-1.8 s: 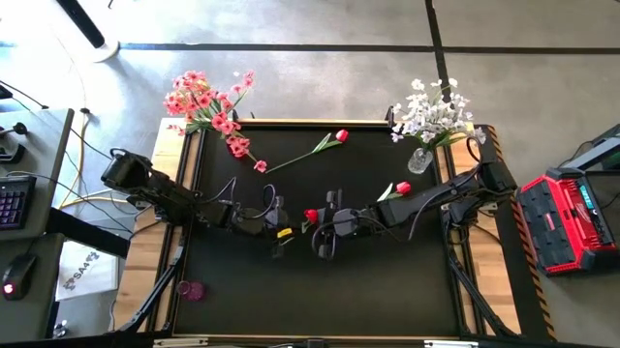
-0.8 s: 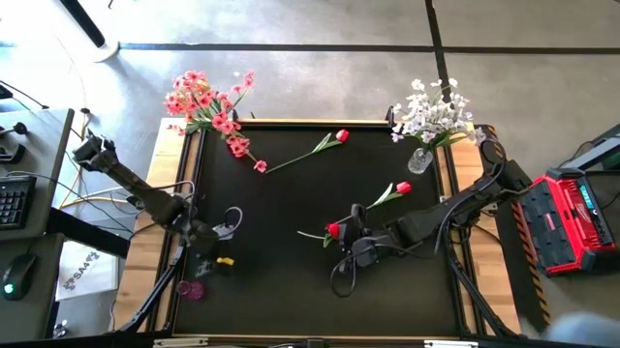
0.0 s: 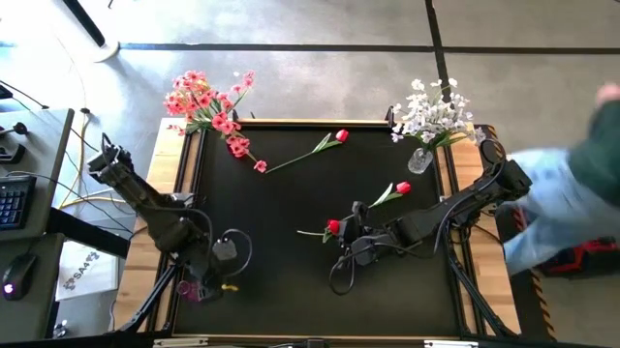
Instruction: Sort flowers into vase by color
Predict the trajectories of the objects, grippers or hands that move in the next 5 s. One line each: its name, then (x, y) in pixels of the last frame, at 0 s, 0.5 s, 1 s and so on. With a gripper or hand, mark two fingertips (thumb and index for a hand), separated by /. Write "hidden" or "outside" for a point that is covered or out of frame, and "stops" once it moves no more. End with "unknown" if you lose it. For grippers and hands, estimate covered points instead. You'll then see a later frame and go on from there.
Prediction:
purple glass vase: (192, 290) (192, 290) (194, 290) (197, 289) (196, 290) (201, 287) hidden hidden hidden (232, 264) (233, 265)
left gripper: (189, 295)/(207, 280) (186, 296)/(204, 284) (187, 295)/(203, 283) (189, 295)/(202, 283) (189, 296)/(202, 284) (193, 293)/(206, 281) (215, 272)/(229, 259) (218, 272)/(232, 258) (221, 272)/(235, 258) (222, 273)/(239, 255) (269, 255)/(273, 227)

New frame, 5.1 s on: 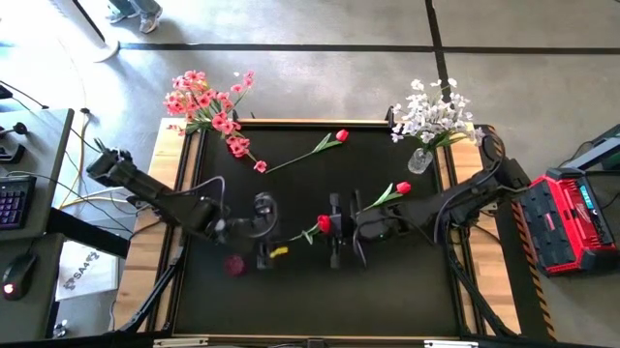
red tulip: (307, 233) (308, 227) (313, 227) (318, 227) (313, 231) (311, 229) (312, 224) (316, 217) (330, 204) (326, 201) (325, 200)
left gripper: (281, 250)/(281, 220) (295, 239)/(298, 215) (292, 232)/(294, 214) (289, 224)/(290, 213) (295, 223)/(296, 219) (299, 223)/(300, 219) (303, 222)/(304, 218) (310, 218)/(310, 214) (324, 206)/(324, 202) stops
right gripper: (314, 232)/(314, 228) (313, 227)/(313, 223) (313, 228)/(313, 220) (313, 229)/(313, 217) (324, 238)/(329, 221) (352, 250)/(351, 236) (352, 251)/(350, 236) (351, 251)/(350, 238) (345, 249)/(348, 242) (335, 257)/(338, 247) (339, 258)/(343, 245)
human hand: outside outside outside outside outside outside outside outside (338, 22)/(332, 26) (423, 69)/(416, 73) (505, 121)/(495, 126)

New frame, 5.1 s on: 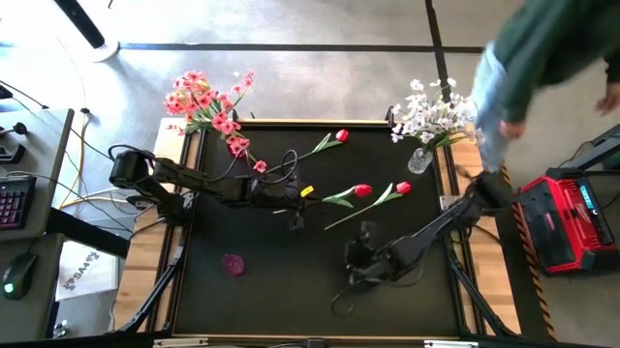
red tulip: (325, 200) (327, 199) (327, 200) (328, 200) (330, 200) (330, 205) (328, 209) (321, 212) (307, 210) (257, 217) (222, 218)
left gripper: (321, 203)/(321, 199) (322, 202)/(322, 198) (324, 203)/(324, 200) (325, 204)/(325, 200) (325, 204)/(325, 200) (325, 210)/(325, 206) (325, 214)/(325, 210) (322, 216)/(322, 212) (307, 215)/(307, 211) (256, 223)/(256, 219) (224, 223)/(224, 219)
right gripper: (345, 256)/(348, 243) (348, 228)/(348, 217) (340, 213)/(343, 202) (335, 209)/(342, 197) (340, 209)/(346, 197) (335, 209)/(340, 200) (330, 211)/(332, 202) (323, 213)/(324, 205) (323, 212)/(327, 201) (336, 214)/(345, 202) (347, 216)/(356, 206)
human hand: (520, 133)/(510, 138) (559, 243)/(547, 240) outside outside outside outside outside outside outside outside outside

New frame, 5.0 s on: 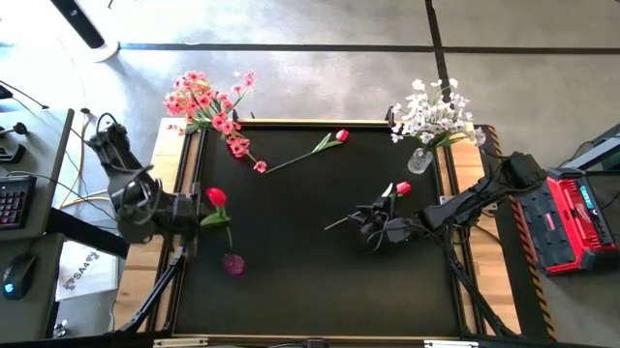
red tulip: (222, 218) (218, 229) (223, 233) (228, 238) (229, 238) (231, 239) (231, 239) (231, 239) (231, 239) (231, 241) (234, 246)
red tulip: (373, 205) (373, 205) (373, 205) (373, 205) (373, 205) (373, 205) (372, 205) (362, 206) (343, 204) (336, 207) (329, 204)
left gripper: (224, 223)/(224, 219) (220, 237)/(220, 233) (223, 236)/(223, 227) (226, 235)/(226, 221) (217, 221)/(219, 206) (211, 208)/(214, 190) (215, 198)/(215, 179) (218, 205)/(221, 181) (236, 215)/(239, 185) (284, 215)/(290, 189) (319, 213)/(319, 191)
right gripper: (347, 216)/(356, 206) (347, 216)/(356, 206) (347, 225)/(355, 215) (348, 235)/(354, 224) (363, 224)/(367, 208) (377, 214)/(377, 195) (380, 209)/(378, 197) (374, 208)/(374, 204) (356, 211)/(358, 207) (349, 216)/(352, 212) (343, 217)/(346, 213)

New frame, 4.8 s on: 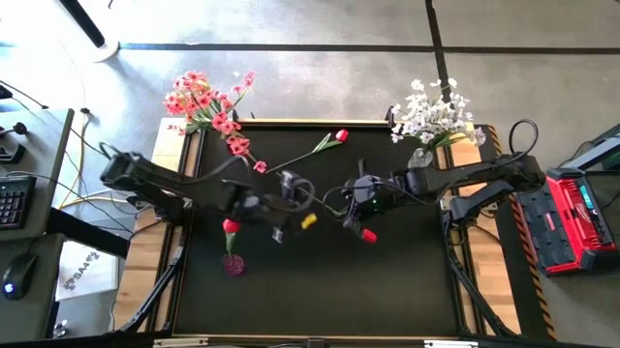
red tulip: (231, 242) (239, 251) (238, 252) (238, 249) (225, 249) (216, 254) (221, 255) (222, 255) (222, 255) (222, 256) (221, 263)
purple glass vase: (233, 265) (224, 269) stops
red tulip: (331, 208) (325, 199) (324, 201) (324, 198) (319, 173) (276, 143) (240, 148) (238, 192) (229, 223) (225, 238) (224, 252)
left gripper: (312, 215)/(321, 191) (329, 212)/(316, 191) (327, 206)/(321, 197) (322, 199)/(320, 195) (311, 175)/(310, 171) (271, 149)/(270, 145) (238, 157)/(237, 153) (234, 200)/(233, 197) (225, 229)/(225, 225) (222, 240)/(222, 236) (219, 252)/(219, 247)
right gripper: (345, 219)/(348, 216) (340, 214)/(343, 210) (339, 215)/(344, 208) (341, 212)/(349, 200) (354, 210)/(362, 198) (362, 221)/(370, 210) (361, 222)/(369, 211) (361, 219)/(369, 209) (361, 220)/(369, 210) (360, 219)/(369, 209) (350, 217)/(358, 207)

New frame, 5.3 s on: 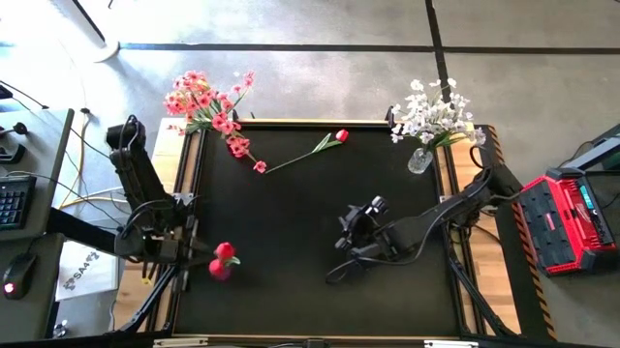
red tulip: (219, 268) (226, 248) stops
red tulip: (311, 152) (311, 152) (311, 152) (311, 152) (311, 152) (315, 156) (333, 179) (338, 201) stops
left gripper: (217, 259)/(217, 251) (207, 252)/(215, 234) (208, 232)/(213, 217) (210, 224)/(214, 209) (212, 227)/(216, 213) (214, 225)/(217, 213) stops
right gripper: (339, 218)/(349, 206) (323, 209)/(329, 191) (319, 175)/(320, 156) (318, 160)/(316, 145) (319, 153)/(317, 147) (323, 154)/(320, 150) (340, 175)/(336, 172) (345, 198)/(338, 194) (346, 202)/(335, 196) stops
human hand: outside outside outside outside (343, 344)/(340, 327) (353, 345)/(355, 333) outside outside outside outside outside

